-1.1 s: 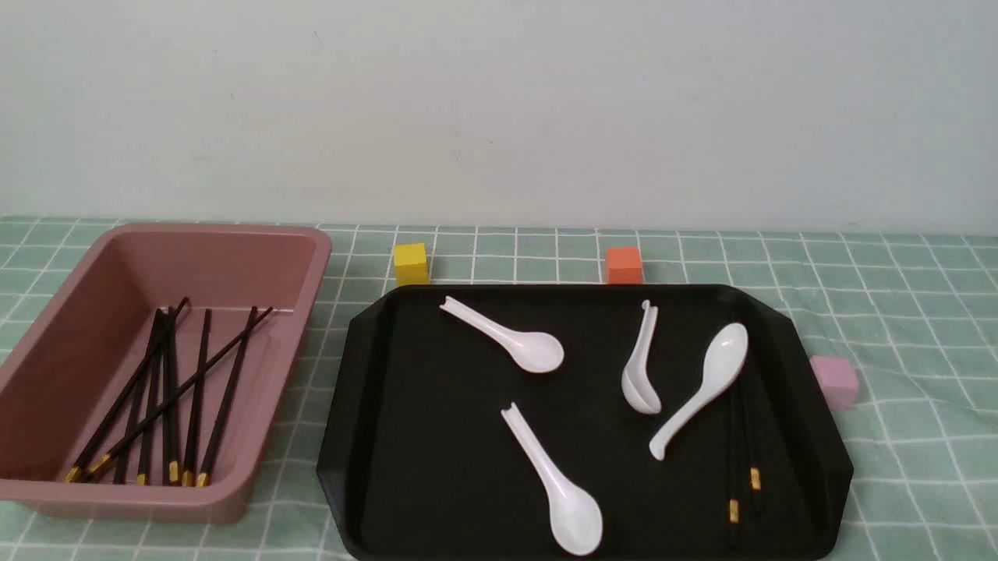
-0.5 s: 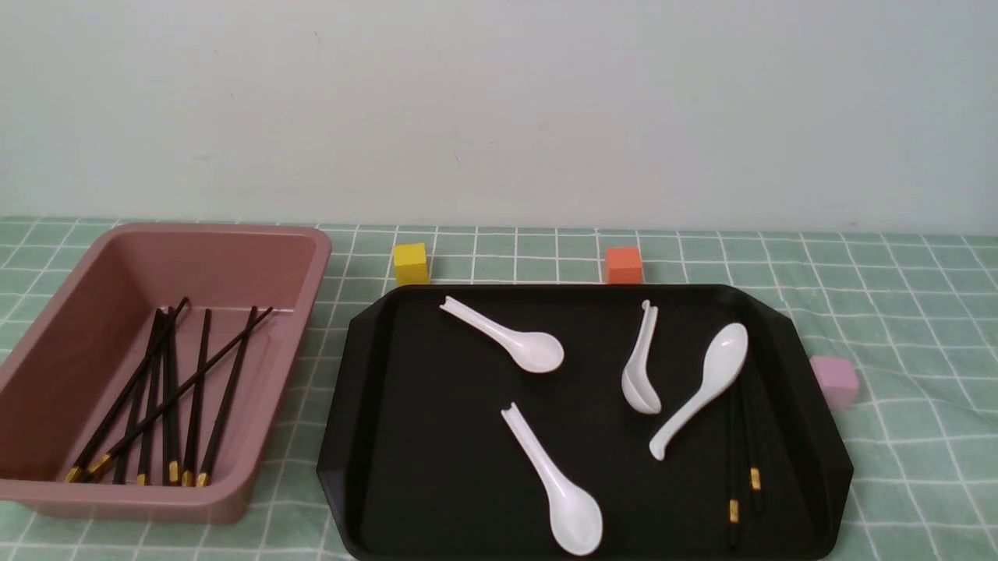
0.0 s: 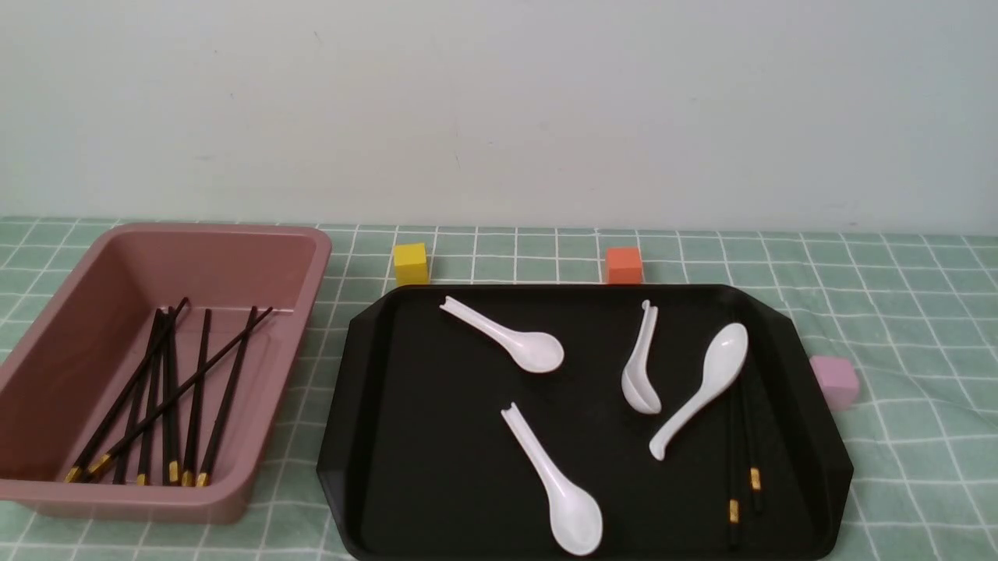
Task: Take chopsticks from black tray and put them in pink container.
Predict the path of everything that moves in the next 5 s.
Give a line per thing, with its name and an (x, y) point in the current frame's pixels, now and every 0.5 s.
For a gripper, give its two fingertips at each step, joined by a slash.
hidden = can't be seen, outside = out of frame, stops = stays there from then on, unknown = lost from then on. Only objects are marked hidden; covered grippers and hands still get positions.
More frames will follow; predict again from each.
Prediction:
black chopstick with gold band: (734, 447) (734, 447) (734, 447) (734, 447) (734, 447) (734, 447) (734, 447) (734, 447) (728, 448) (628, 376) (452, 240)
black chopstick with gold band: (747, 421) (747, 421) (747, 421) (747, 421) (747, 421) (747, 421) (747, 421) (747, 422) (734, 425) (628, 352) (450, 214)
white spoon with curved handle: (641, 362) (641, 362) (641, 362) (641, 362) (641, 362) (641, 362) (641, 362) (641, 362) (607, 357) (577, 353) (576, 355)
white spoon with long oval bowl: (705, 388) (705, 388) (705, 388) (705, 388) (705, 388) (705, 388) (705, 388) (703, 388) (668, 388) (639, 389) (638, 391)
robot's right gripper: outside outside outside outside (879, 506)/(881, 506) (804, 530)/(810, 529) (714, 480)/(758, 477) (713, 500)/(768, 497) (717, 503)/(743, 503) (782, 496)/(804, 494) (565, 299)/(586, 299)

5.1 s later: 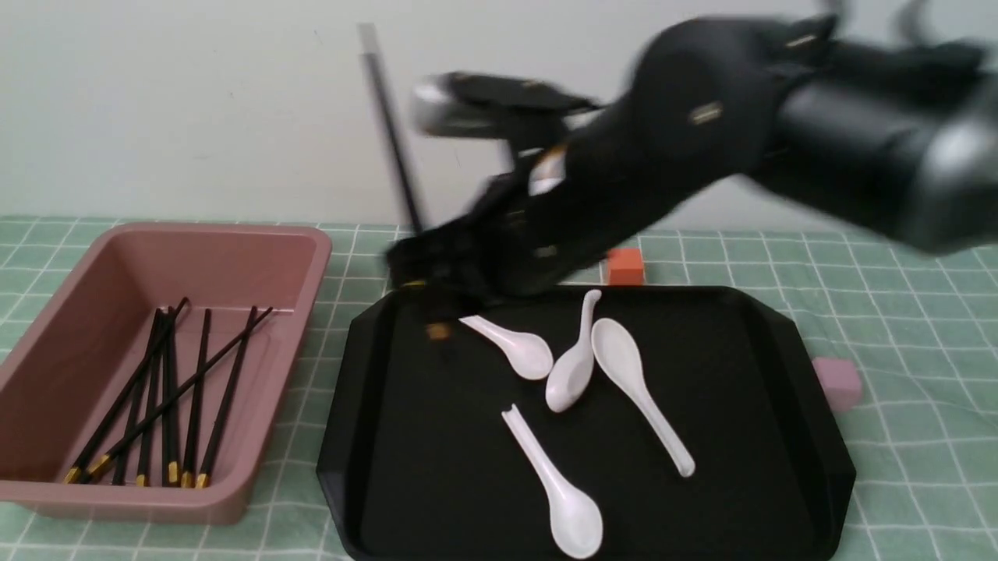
black chopstick with gold band: (405, 204) (262, 278) (271, 346) stops
black chopstick with gold band: (402, 178) (223, 280) (175, 402) stops
robot's right gripper: (417, 306)/(439, 305) (207, 354)/(231, 352) (229, 374)/(274, 363) (538, 240)/(538, 240) (988, 339)/(989, 338) outside outside outside outside outside outside

